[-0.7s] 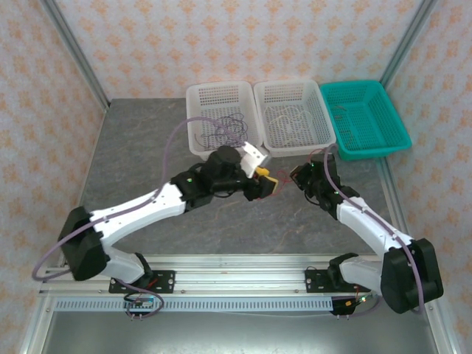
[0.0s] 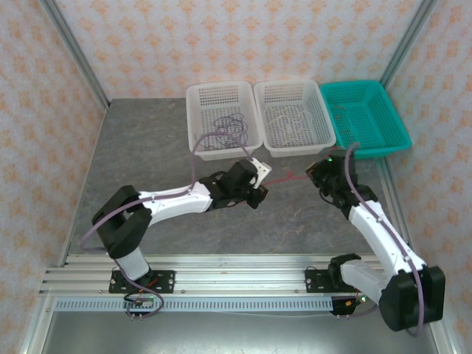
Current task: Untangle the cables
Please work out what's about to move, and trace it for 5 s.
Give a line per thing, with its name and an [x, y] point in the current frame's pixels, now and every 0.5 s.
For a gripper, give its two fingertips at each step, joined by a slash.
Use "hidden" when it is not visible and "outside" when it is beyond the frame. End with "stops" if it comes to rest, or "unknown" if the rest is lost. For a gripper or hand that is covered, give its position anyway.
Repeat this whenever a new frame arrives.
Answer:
red cable: [288, 177] [287, 172] [291, 163] [316, 135] [342, 107] [352, 101] [358, 100] [354, 105] [344, 112] stops
robot's left gripper: [265, 190]/[265, 191] [253, 182]/[254, 183] [267, 177]/[268, 178] [276, 172]/[276, 173] [267, 159]/[281, 167] [251, 154]/[271, 165] [249, 155]/[270, 166] [243, 158]/[264, 168] [211, 154]/[238, 162] [145, 162]/[175, 158] [132, 172]/[159, 166]
robot's right gripper: [312, 169]/[312, 169] [322, 171]/[322, 171] [312, 151]/[317, 166] [298, 147]/[301, 155] [329, 114]/[329, 114] [385, 111]/[385, 111] [376, 99]/[376, 99] [340, 113]/[342, 113] [339, 115]/[356, 118] [337, 157]/[353, 164] [323, 165]/[347, 172]

